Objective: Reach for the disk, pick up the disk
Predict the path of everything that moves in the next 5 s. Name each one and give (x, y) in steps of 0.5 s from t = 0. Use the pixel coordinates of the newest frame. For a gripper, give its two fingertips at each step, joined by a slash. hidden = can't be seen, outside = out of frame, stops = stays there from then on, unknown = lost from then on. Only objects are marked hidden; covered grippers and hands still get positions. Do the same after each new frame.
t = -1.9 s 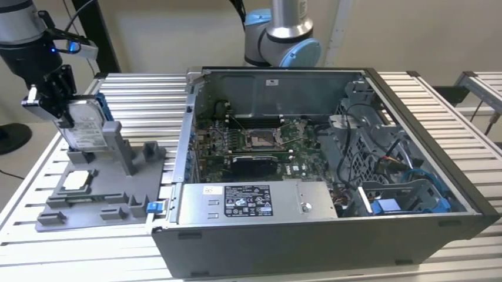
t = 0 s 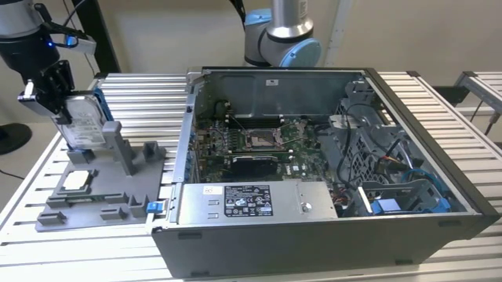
hard disk in blue caddy: (85, 121) (82, 118) (81, 115) (79, 111) (77, 108) (76, 105) (74, 101) (73, 98) (71, 94) (70, 91) (68, 88)
black two-finger gripper: (64, 124)/(68, 118) (62, 120)/(66, 114) (60, 117)/(64, 111) (58, 114)/(62, 108) (56, 111)/(60, 105) (54, 107)/(58, 102) (51, 103)/(56, 97) (49, 99)/(53, 93) (47, 95)/(51, 89) (44, 91)/(49, 85) (42, 88)/(47, 82)

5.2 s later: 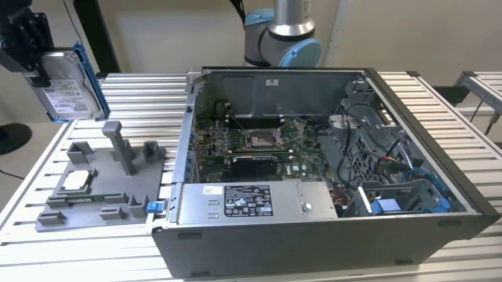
hard disk in blue caddy: (67, 86) (66, 82) (64, 78) (61, 72) (58, 67) (56, 62) (53, 58) (51, 53) (48, 49) (47, 46) (45, 42)
black two-finger gripper: (42, 86)/(46, 81) (39, 83)/(44, 78) (36, 78)/(41, 73) (32, 72)/(37, 67) (29, 67)/(34, 62) (26, 62)/(31, 57) (23, 57)/(28, 52) (20, 52)/(26, 47) (18, 47)/(23, 42) (15, 43)/(21, 39) (13, 40)/(19, 35)

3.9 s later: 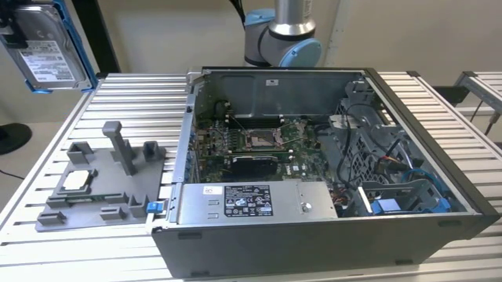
hard disk in blue caddy: (49, 49) (47, 46) (45, 43) (44, 40) (42, 37) (45, 36) (49, 36) (53, 36) (57, 36) (60, 36) (67, 36)
black two-finger gripper: (18, 48)/(24, 43) (16, 44)/(21, 40) (14, 40)/(19, 36) (11, 37)/(17, 32) (9, 33)/(15, 29) (13, 32)/(19, 28) (19, 32)/(24, 28) (23, 32)/(28, 28) (27, 32)/(33, 28) (31, 32)/(37, 28) (39, 32)/(44, 28)

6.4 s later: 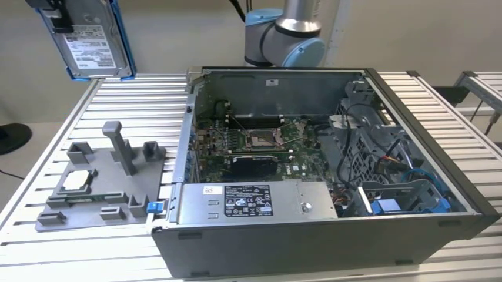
hard disk in blue caddy: (89, 36) (97, 36) (105, 36) (112, 36) (119, 36) (125, 36) (131, 36) (136, 36) (142, 36) (148, 36) (154, 36)
black two-finger gripper: (64, 32)/(68, 28) (72, 32)/(77, 28) (80, 32)/(84, 28) (88, 32)/(92, 28) (95, 32)/(98, 28) (101, 32)/(105, 28) (108, 32)/(111, 28) (113, 32)/(117, 28) (120, 32)/(123, 28) (126, 32)/(130, 28) (133, 32)/(136, 28)

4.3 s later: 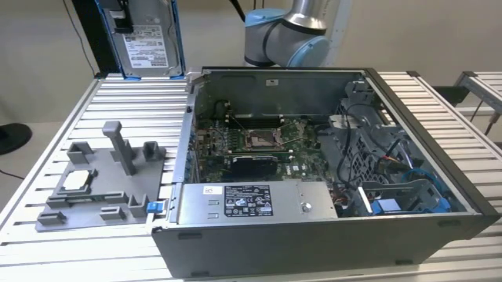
hard disk in blue caddy: (146, 36) (152, 36) (157, 36) (162, 36) (167, 36) (173, 36) (179, 36) (184, 36) (192, 36) (198, 36) (205, 36)
black two-finger gripper: (124, 32)/(127, 28) (130, 32)/(133, 28) (136, 32)/(139, 28) (141, 32)/(144, 28) (146, 32)/(149, 28) (153, 32)/(155, 28) (159, 32)/(161, 28) (165, 32)/(167, 28) (173, 32)/(175, 28) (180, 32)/(182, 28) (187, 32)/(188, 28)

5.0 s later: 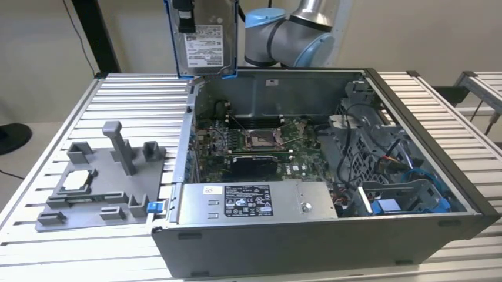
hard disk in blue caddy: (205, 36) (211, 36) (218, 36) (223, 36) (230, 36) (237, 36) (243, 36) (249, 36) (255, 36) (261, 36) (267, 36)
black two-finger gripper: (187, 32)/(188, 28) (194, 32)/(195, 28) (201, 32)/(202, 28) (206, 32)/(207, 28) (213, 32)/(214, 28) (221, 32)/(222, 28) (227, 32)/(228, 28) (234, 32)/(234, 28) (240, 32)/(240, 28) (246, 32)/(246, 28) (252, 32)/(252, 28)

